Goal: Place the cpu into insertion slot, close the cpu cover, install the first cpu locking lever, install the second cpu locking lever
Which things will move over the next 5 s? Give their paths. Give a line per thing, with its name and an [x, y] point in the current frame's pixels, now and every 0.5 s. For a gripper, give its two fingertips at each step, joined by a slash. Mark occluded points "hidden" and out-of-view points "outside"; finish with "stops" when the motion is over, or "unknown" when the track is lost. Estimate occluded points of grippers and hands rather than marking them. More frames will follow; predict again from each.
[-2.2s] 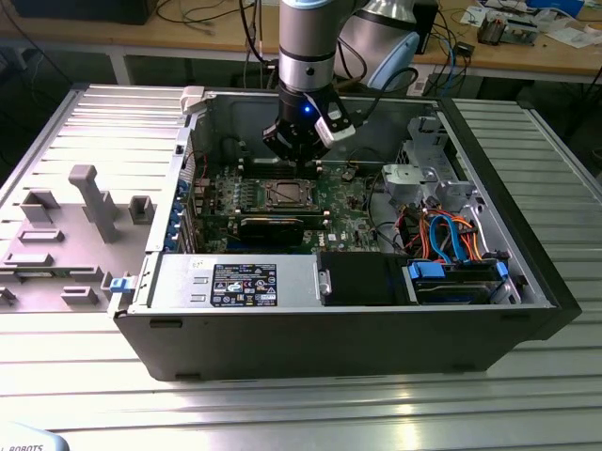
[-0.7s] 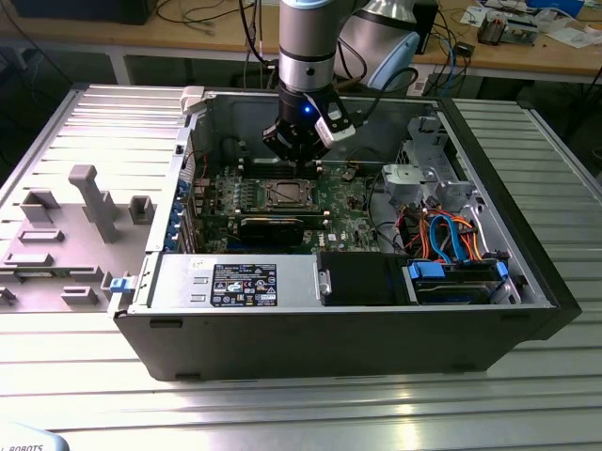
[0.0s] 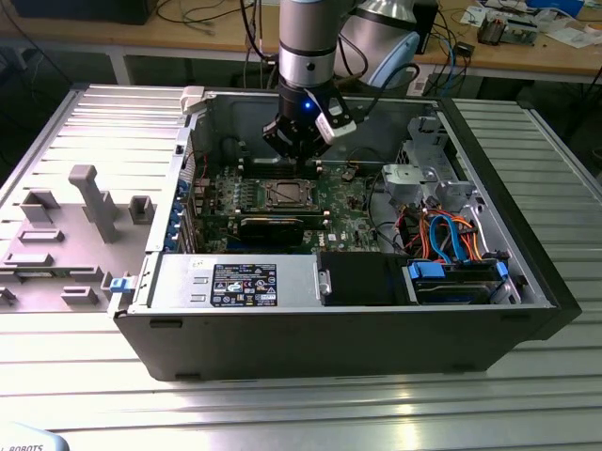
gripper: [300, 173]/[299, 173] [300, 181]/[300, 181] [301, 187]/[300, 187] [301, 184]/[300, 184] [301, 188]/[301, 188] [302, 193]/[301, 193] [302, 190]/[301, 190] stops

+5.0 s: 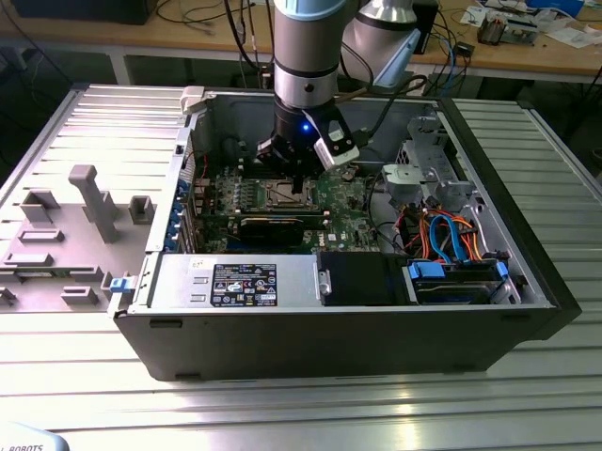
gripper: [298, 190]/[297, 190] [297, 190]/[297, 190] [294, 190]/[294, 190] [294, 191]/[294, 191] [282, 197]/[282, 197] [282, 197]/[282, 197] [282, 197]/[282, 197] [280, 200]/[280, 200] [279, 200]/[279, 200] [277, 202]/[277, 202] [275, 203]/[275, 203]

